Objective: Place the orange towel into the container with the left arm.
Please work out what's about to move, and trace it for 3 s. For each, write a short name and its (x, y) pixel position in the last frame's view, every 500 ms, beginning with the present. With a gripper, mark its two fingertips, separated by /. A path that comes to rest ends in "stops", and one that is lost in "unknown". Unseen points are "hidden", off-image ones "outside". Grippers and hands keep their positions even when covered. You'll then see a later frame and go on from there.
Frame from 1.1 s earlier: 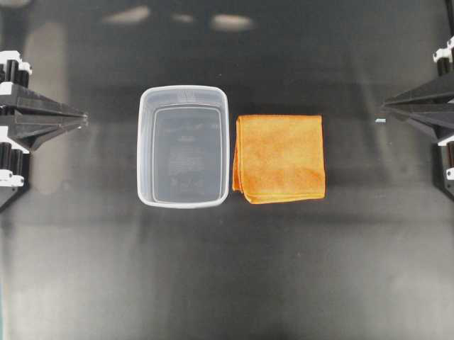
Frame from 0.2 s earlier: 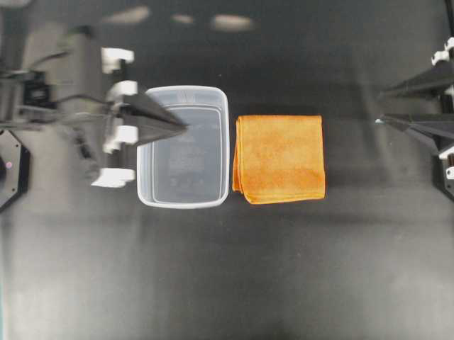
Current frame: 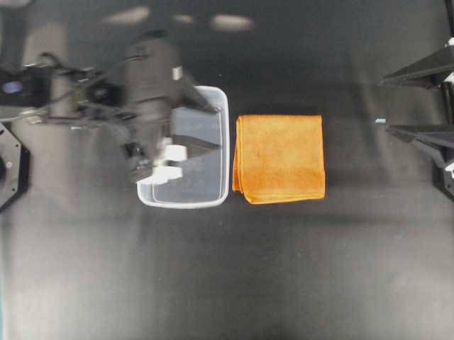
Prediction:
orange towel: (279, 159) (279, 159) (282, 158) (287, 157) (292, 156) (219, 131) (186, 144)
left gripper: (216, 112)/(221, 147) (267, 115)/(265, 162) (271, 128)/(266, 170) (271, 138)/(269, 161) (271, 146)/(270, 152) (194, 123)/(194, 129) (163, 134)/(162, 140)
right gripper: (379, 83)/(385, 129) (399, 83)/(405, 129) (410, 84)/(415, 129) (411, 84)/(415, 129) (411, 84)/(416, 129) (409, 85)/(415, 130) (407, 86)/(413, 130)

